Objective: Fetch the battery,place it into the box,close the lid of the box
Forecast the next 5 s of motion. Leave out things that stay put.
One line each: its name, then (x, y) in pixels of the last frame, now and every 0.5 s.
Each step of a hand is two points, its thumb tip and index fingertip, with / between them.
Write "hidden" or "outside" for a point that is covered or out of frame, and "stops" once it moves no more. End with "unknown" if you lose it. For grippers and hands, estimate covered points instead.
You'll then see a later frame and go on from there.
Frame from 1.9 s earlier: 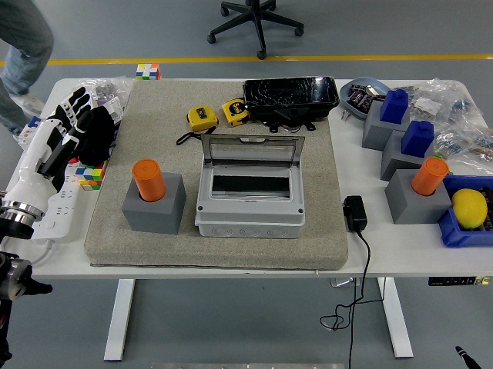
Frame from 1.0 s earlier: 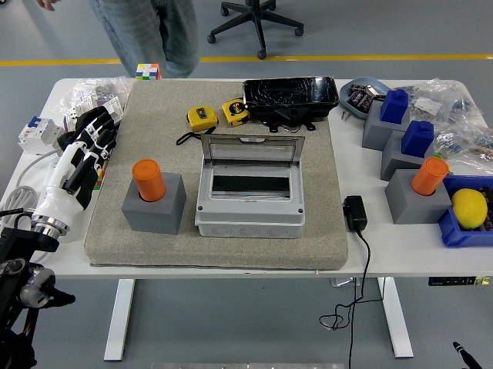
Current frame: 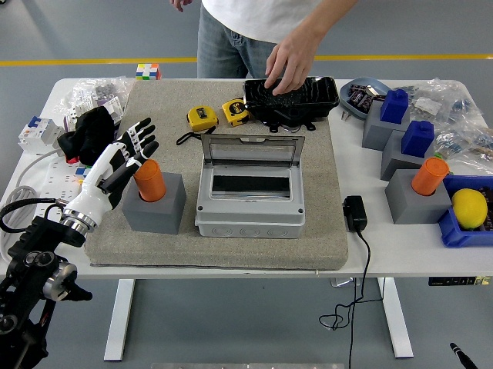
left robot hand: (156, 144)/(149, 120) (159, 144)/(148, 118) (160, 150)/(146, 124) (174, 165)/(152, 128) (183, 170)/(160, 124) (186, 173)/(166, 130) (186, 174)/(168, 133) (185, 174)/(167, 134) (186, 177)/(167, 134) (186, 178)/(167, 136) (186, 178)/(170, 144)
human hand on the left: (190, 2)/(182, 11) (195, 10)/(192, 18) (189, 15)/(187, 22) (186, 25)/(183, 32) (186, 31)/(183, 38) (185, 32)/(182, 39) stops
human hand on the right: (267, 73)/(267, 86) (233, 121)/(233, 142) (233, 125)/(235, 152) (230, 123)/(236, 152) (232, 115)/(236, 152) stops

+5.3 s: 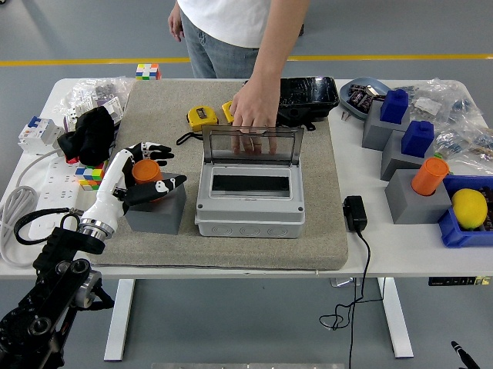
orange cylindrical battery: (149, 182) (149, 182) (147, 188) (146, 188) (143, 187) (138, 185) (130, 169) (143, 140) (195, 145) (255, 194) (265, 186)
gray block with round hole: (154, 203) (154, 203) (153, 214) (153, 214) (150, 214) (147, 213) stops
left robot hand: (185, 178)/(170, 150) (185, 181)/(170, 155) (187, 180)/(169, 164) (186, 177)/(163, 166) (184, 175)/(159, 165) (177, 168)/(152, 162) (169, 150)/(142, 146) (191, 134)/(161, 121) (253, 165)/(226, 132) (313, 230)/(296, 178) (319, 215)/(299, 173)
right robot hand: (453, 343)/(461, 367) (453, 344)/(462, 367) (453, 344)/(462, 367) (453, 342)/(461, 367) (453, 341)/(461, 367) (453, 343)/(462, 367) (454, 343)/(462, 367) (456, 339)/(463, 365) (460, 337)/(466, 363) stops

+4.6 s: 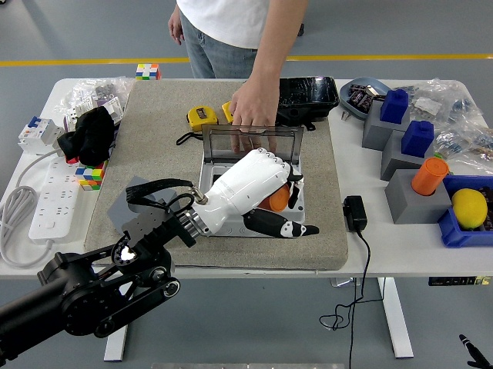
orange cylindrical battery: (260, 195) (266, 184) (251, 166) (250, 165) (253, 170) (255, 171) (250, 171) (248, 171) (249, 177) (247, 183) (246, 184)
left robot hand: (317, 230)/(300, 180) (319, 211)/(299, 171) (303, 189)/(282, 155) (301, 186)/(281, 154) (306, 189)/(282, 160) (308, 191)/(284, 161) (303, 190)/(279, 160) (300, 191)/(277, 160) (301, 196)/(284, 165) (311, 204)/(303, 173) (334, 218)/(330, 182)

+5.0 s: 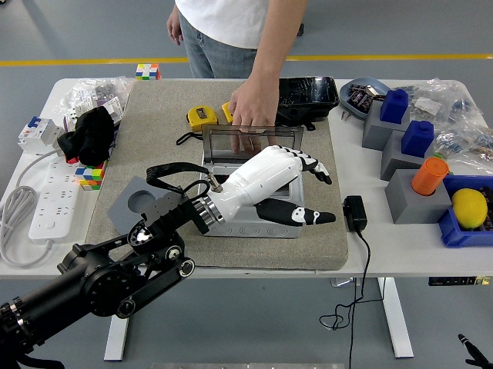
tinted transparent box lid: (252, 145) (252, 145) (252, 145) (252, 145) (252, 145) (252, 145) (252, 147) (252, 159) (252, 172) (251, 181) (251, 181)
left robot hand: (334, 218)/(330, 182) (350, 182)/(356, 143) (318, 151)/(306, 91) (295, 156)/(278, 103) (285, 146)/(265, 111) (282, 149)/(260, 120) (280, 156)/(257, 132) (285, 182)/(265, 153) (288, 206)/(271, 173) (293, 185)/(276, 151) (250, 85)/(248, 53)
human hand on the left: (182, 38)/(179, 45) (182, 38)/(179, 45) (182, 38)/(179, 45) (184, 36)/(182, 42) (186, 35)/(183, 42) (188, 32)/(185, 39) (191, 30)/(187, 38) (200, 30)/(194, 38) (203, 25)/(198, 33) (174, 0)/(170, 6) outside
human hand on the right: (231, 114)/(236, 151) (231, 114)/(236, 151) (235, 115)/(237, 151) (242, 115)/(240, 149) (243, 115)/(240, 148) (240, 114)/(239, 147) (238, 114)/(237, 145) (237, 114)/(237, 145) (237, 116)/(236, 146) (232, 116)/(236, 147) (89, 51)/(104, 65)

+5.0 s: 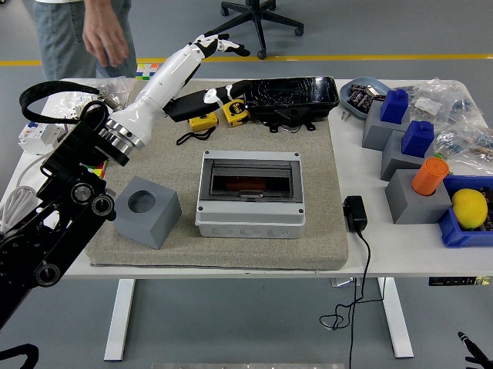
left robot hand: (250, 85)/(248, 53) (90, 8)/(128, 1) (43, 33)/(83, 29) (34, 54)/(68, 53) (31, 57)/(66, 57) (47, 62)/(81, 62) (58, 67)/(92, 66) (51, 63)/(89, 61) (43, 60)/(85, 57) (49, 65)/(89, 62) (49, 64)/(89, 60)
right robot hand: (460, 334)/(466, 358) (458, 334)/(465, 358) (457, 337)/(463, 362) (463, 335)/(470, 361) (466, 330)/(478, 356) (467, 338)/(479, 364) (469, 346)/(480, 367) (469, 350)/(481, 367) stops

